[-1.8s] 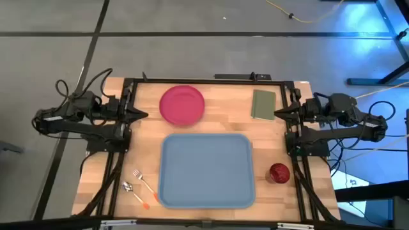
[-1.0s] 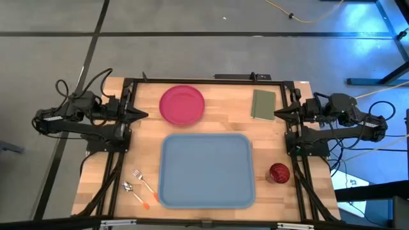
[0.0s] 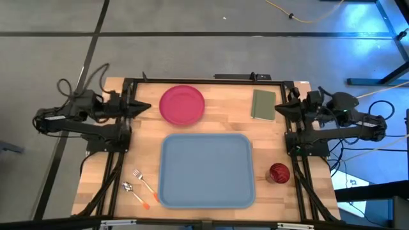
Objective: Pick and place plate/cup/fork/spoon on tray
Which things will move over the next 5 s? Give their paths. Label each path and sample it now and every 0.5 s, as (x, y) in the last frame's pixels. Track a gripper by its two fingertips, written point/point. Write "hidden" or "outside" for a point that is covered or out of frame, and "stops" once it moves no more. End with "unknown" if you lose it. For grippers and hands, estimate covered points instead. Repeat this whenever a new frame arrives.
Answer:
pink plate: (182, 105) (182, 105) (182, 105) (182, 105) (182, 105) (182, 105) (182, 105) (180, 109) (179, 112) (181, 112) (188, 137)
robot's left gripper: (153, 106)/(153, 106) (170, 83)/(170, 83) (160, 81)/(160, 81) (160, 87)/(162, 89) (162, 93)/(165, 96) (161, 94)/(164, 97) (160, 98)/(163, 100) (161, 101)/(161, 102) (164, 98)/(164, 98) (165, 93)/(165, 93) (176, 116)/(176, 116)
robot's right gripper: (272, 109)/(272, 108) (247, 98)/(247, 97) (239, 98)/(239, 97) (235, 99)/(236, 99) stops

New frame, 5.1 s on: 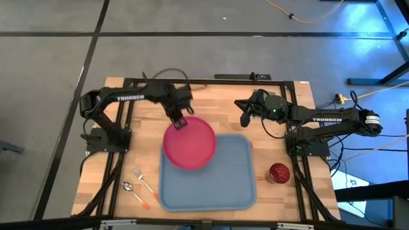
pink plate: (189, 143) (202, 167) (204, 171) (206, 173) stops
robot's left gripper: (180, 121)/(180, 121) (194, 143)/(194, 143) (197, 150)/(197, 150) (198, 149)/(198, 150) (198, 148)/(199, 150) (183, 147)/(184, 149) (148, 150)/(149, 151) (138, 168)/(140, 170) (145, 183)/(145, 184) (150, 187)/(150, 188) (150, 182)/(150, 186)
robot's right gripper: (234, 102)/(235, 101) (236, 100)/(237, 100) (239, 98)/(239, 98) (239, 99)/(239, 98) (239, 99)/(239, 98) (239, 101)/(240, 100) (239, 102)/(239, 101) (236, 113)/(236, 112) (237, 133)/(237, 132) (238, 140)/(238, 139) (236, 135)/(236, 133)

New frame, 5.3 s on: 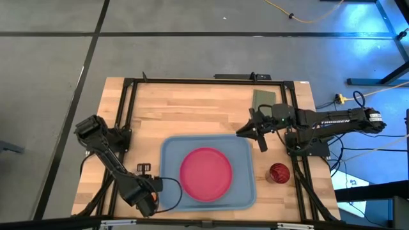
fork with orange handle: hidden (146, 185) (146, 185) (145, 185) hidden hidden hidden (132, 198) hidden hidden hidden
robot's left gripper: (149, 183)/(148, 187) (149, 186)/(148, 190) (149, 185)/(148, 188) (149, 187)/(148, 191) (148, 190)/(147, 191) (144, 189)/(144, 189) (138, 187)/(138, 188) (135, 186)/(135, 186) (147, 207)/(147, 208) (134, 215)/(135, 219) (135, 208)/(136, 212)

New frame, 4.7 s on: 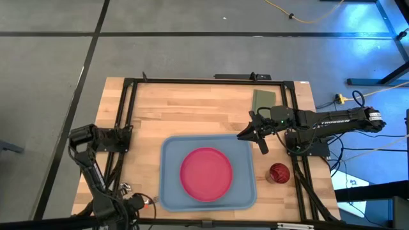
robot's left gripper: (132, 211)/(134, 215) (134, 205)/(135, 209) (136, 205)/(137, 208) (139, 206)/(139, 210) (140, 206)/(141, 208) (140, 205)/(140, 205) (136, 204)/(136, 204) (146, 194)/(146, 194) (168, 174)/(168, 174) (176, 169)/(176, 169) (178, 173)/(178, 173)
robot's right gripper: (238, 139)/(237, 137) (238, 139)/(237, 137) (238, 139)/(237, 137) (238, 140)/(238, 138) (238, 140)/(238, 138) (238, 140)/(238, 138) (238, 140)/(238, 138) (238, 140)/(238, 138) (238, 140)/(238, 138) (242, 147)/(241, 145) (249, 156)/(247, 155)

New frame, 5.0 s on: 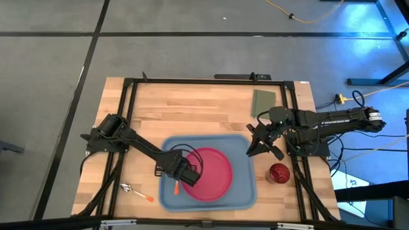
robot's left gripper: (178, 173)/(178, 173) (174, 172)/(175, 172) (175, 172)/(176, 172) (176, 172)/(177, 172) (176, 172)/(177, 172) (174, 173)/(177, 173) (174, 173)/(178, 174) (162, 186)/(165, 189) (147, 193)/(148, 197) (136, 193)/(138, 196) (145, 191)/(149, 191)

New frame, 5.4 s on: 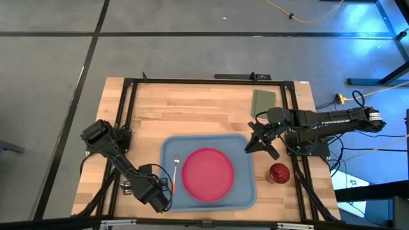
spoon with orange handle: (136, 192) hidden (136, 192) (136, 192) hidden hidden hidden hidden (146, 183) stops
robot's left gripper: (143, 185)/(146, 185) (148, 199)/(151, 200) (128, 195)/(130, 198) (118, 200)/(122, 202) (122, 197)/(125, 200) (122, 192)/(124, 195) (123, 185)/(125, 188) (130, 176)/(131, 179) (139, 172)/(141, 175) (137, 174)/(139, 177) (143, 191)/(147, 192)

